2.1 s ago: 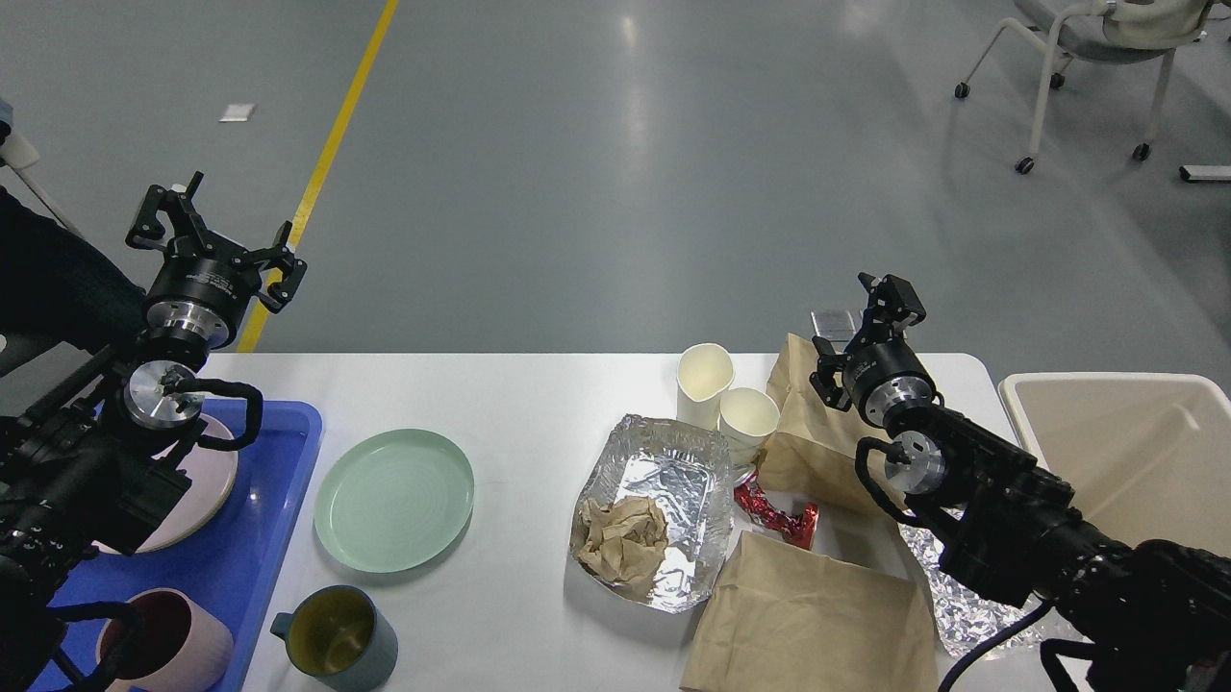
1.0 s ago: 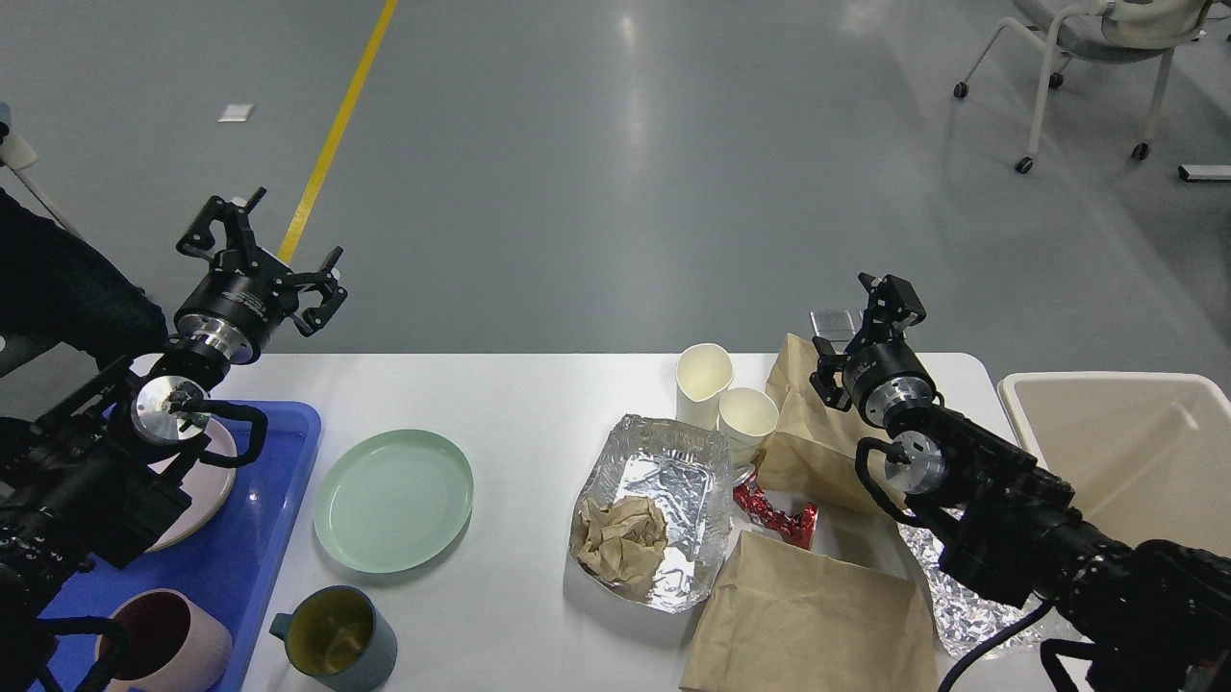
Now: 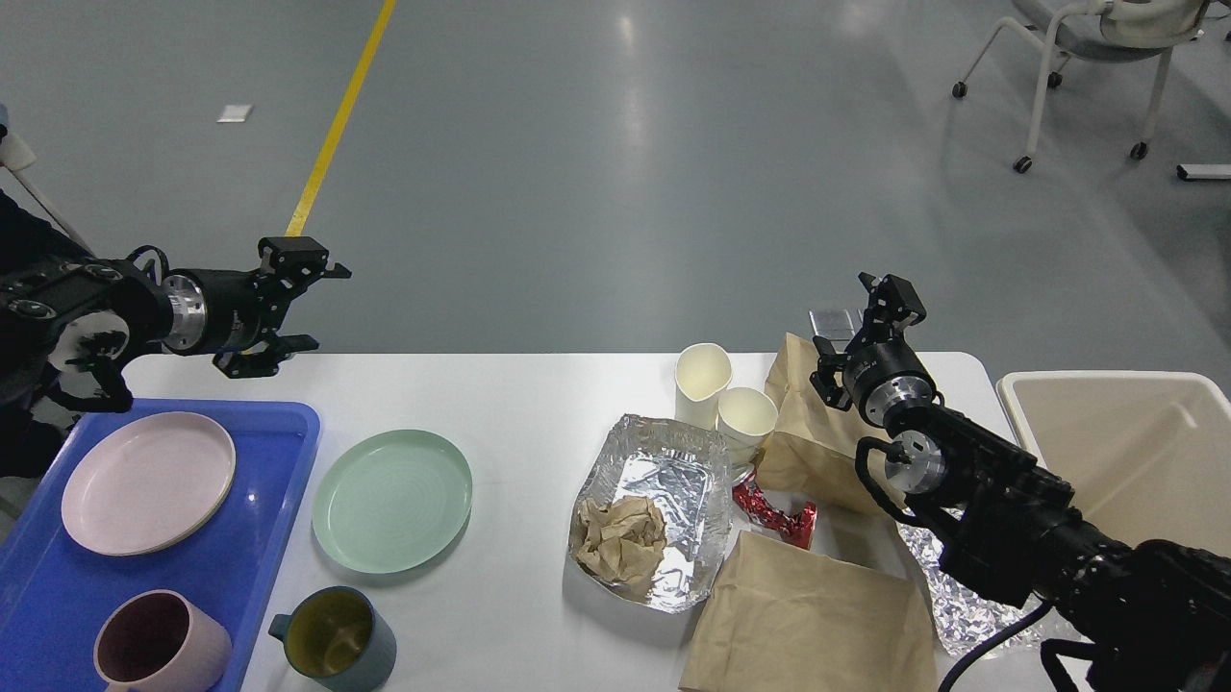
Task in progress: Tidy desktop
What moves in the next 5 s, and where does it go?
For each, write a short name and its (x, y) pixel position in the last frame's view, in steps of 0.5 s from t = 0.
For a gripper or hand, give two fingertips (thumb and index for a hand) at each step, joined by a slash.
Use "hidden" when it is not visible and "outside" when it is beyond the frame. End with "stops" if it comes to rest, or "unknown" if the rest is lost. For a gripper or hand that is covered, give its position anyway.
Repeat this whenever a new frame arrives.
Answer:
dark teal mug: (339, 638) (339, 638) (339, 638) (339, 638) (339, 638) (339, 638) (339, 638) (339, 638) (340, 638) (347, 635) (373, 624)
robot's left gripper: (342, 275)/(312, 340) (242, 362)/(150, 387) (272, 434)/(175, 440) (279, 511)/(188, 508) (320, 530)/(241, 513) (378, 592)/(298, 585) (356, 596)/(275, 587) (346, 600)/(266, 588) (341, 601)/(262, 588) (340, 597)/(281, 586) (335, 598)/(320, 595)

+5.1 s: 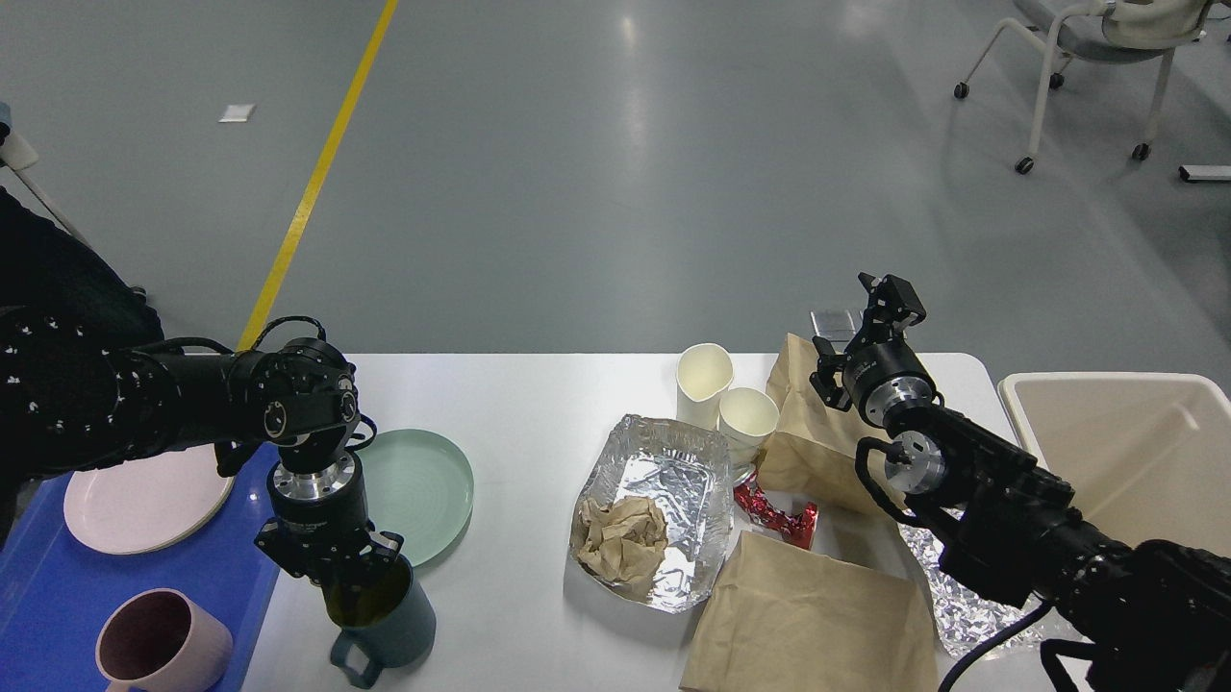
dark teal mug: (379, 621) (432, 587) (446, 518) (340, 441) (158, 467) (39, 530) (14, 576) (27, 602) (41, 618) (42, 628) (42, 630)
robot's left gripper: (340, 597)/(334, 597) (382, 595)/(382, 595) (415, 500)/(415, 500) (270, 438)/(270, 438) (105, 472)/(105, 472) outside outside outside outside (18, 617)/outside (4, 560)/outside

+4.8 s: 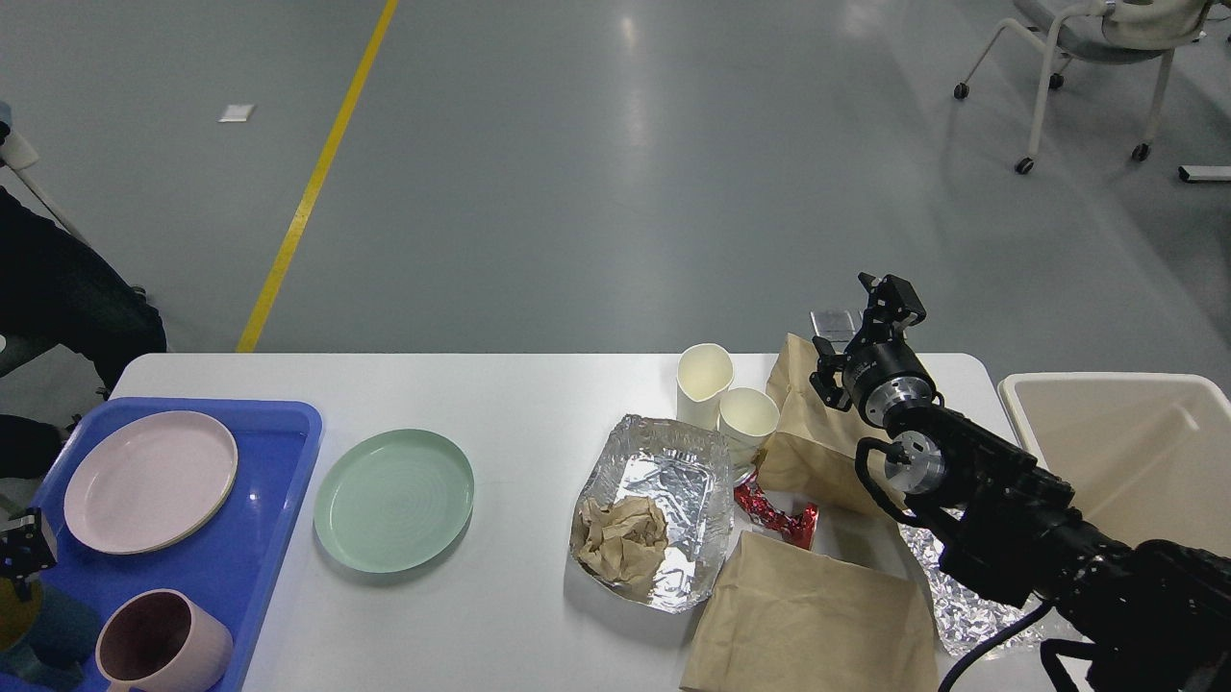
robot's left gripper: (9, 597)/outside (108, 460)/(6, 484) (253, 401)/(165, 405) (332, 446)/(249, 442) (392, 473)/(314, 474) (399, 503)/(324, 483) (470, 521)/(400, 499) (480, 518)/(417, 496) (478, 534)/(428, 516) (481, 540)/(440, 527) (473, 549)/(443, 539)

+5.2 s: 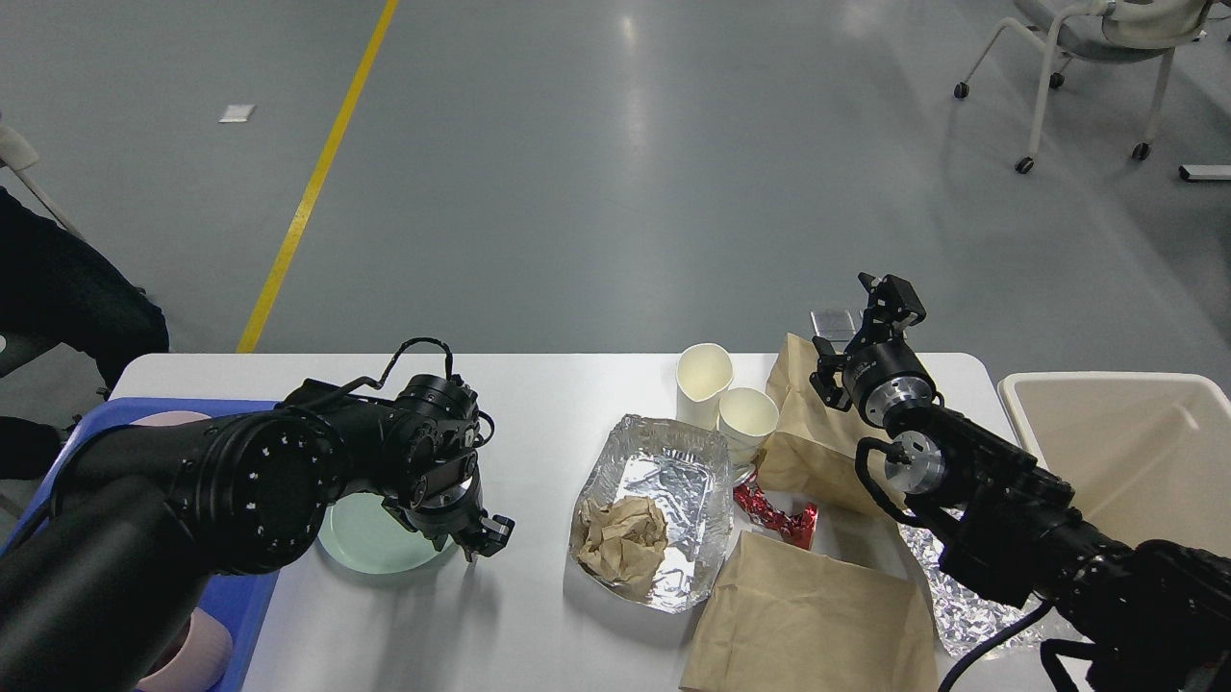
light green plate: (394, 500) (393, 502) (392, 505) (373, 538) (371, 524) (386, 471) (386, 425) (295, 444) (218, 461) (167, 470) (138, 470)
robot's left gripper: (470, 550)/(444, 542) (467, 553)/(441, 544) (463, 551)/(439, 543) (453, 552)/(444, 549) (443, 529)/(443, 529) (450, 488)/(450, 488) (467, 418)/(467, 418) (396, 415)/(396, 415) (287, 468)/(287, 468) (248, 455)/(248, 455) (203, 463)/(203, 463)

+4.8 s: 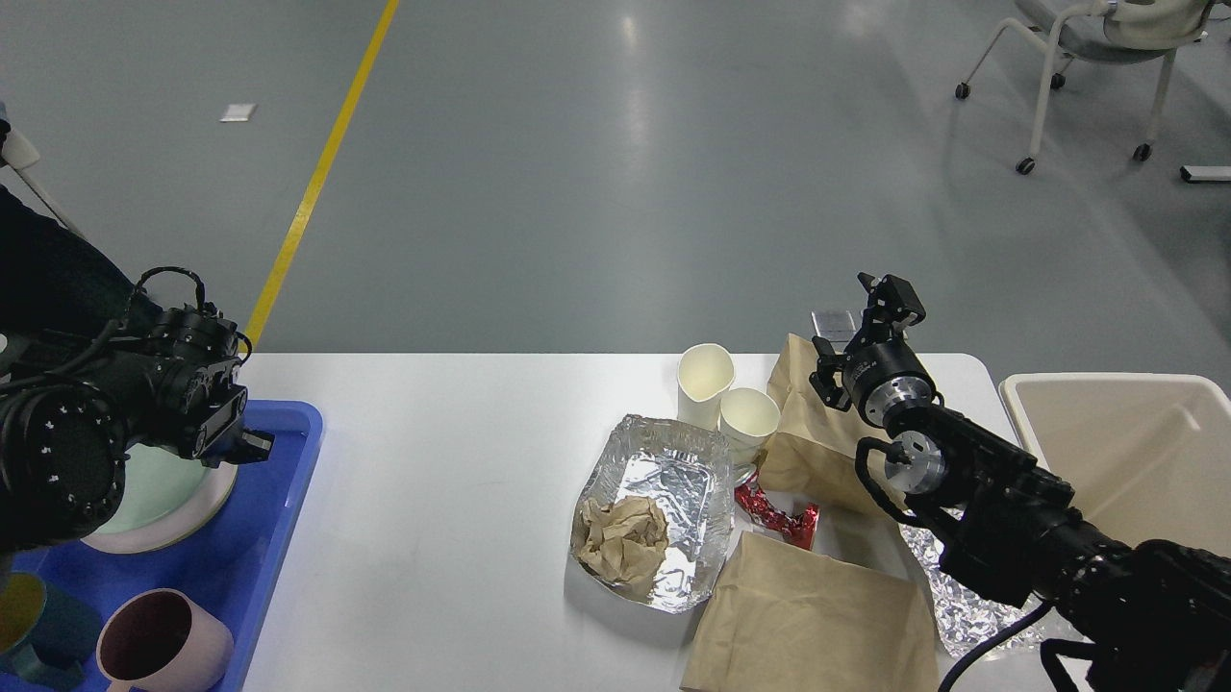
robot's left gripper: (211, 456)/(211, 456) (209, 465)/(206, 465) (241, 463)/(196, 457) (206, 343)/(123, 354) (101, 213)/(21, 253) (94, 89)/(52, 138) (128, 60)/(149, 130) (154, 60)/(212, 130) (205, 109)/(258, 172) (241, 146)/(296, 201) (254, 185)/(309, 235)

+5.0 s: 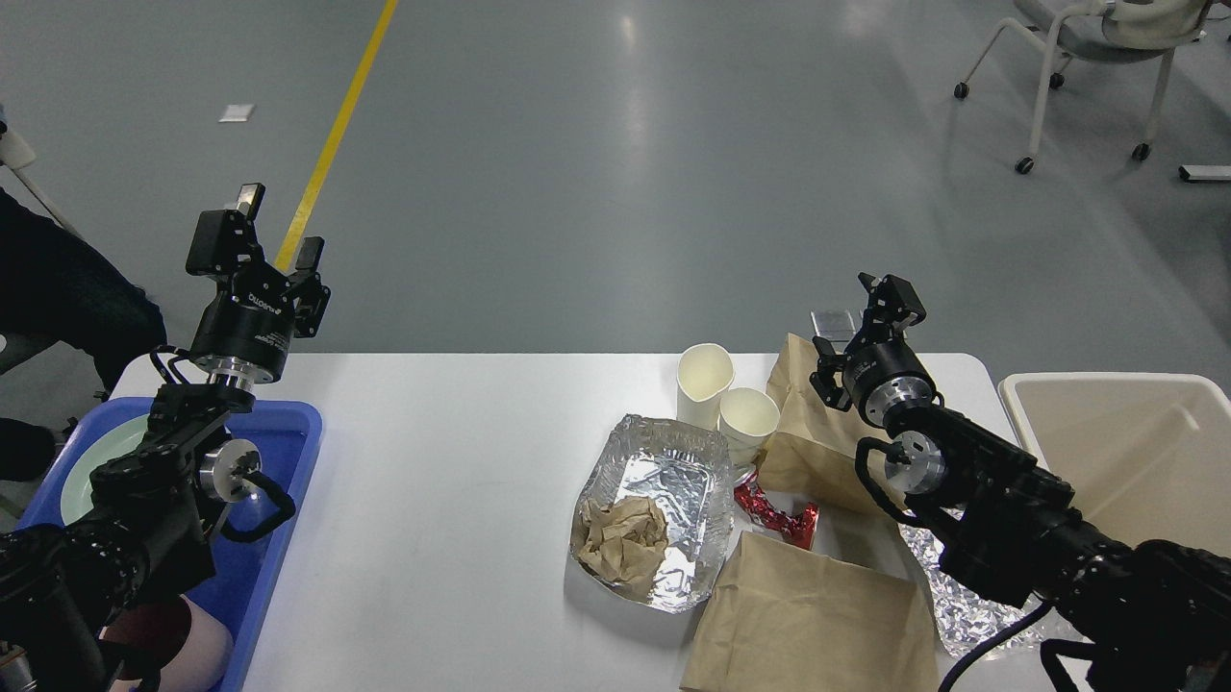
human hand: outside outside outside outside (19, 232)/(26, 264) (15, 219)/(16, 238) (13, 212)/(26, 231) stops
robot's right gripper: (861, 276)/(820, 334) (861, 276)/(820, 334) (861, 276)/(820, 334) (864, 272)/(823, 330) (930, 217)/(877, 274) (1029, 140)/(959, 198) (1050, 159)/(980, 217) (1036, 182)/(977, 243) (913, 182)/(913, 249) (826, 281)/(872, 329) (837, 360)/(910, 385)

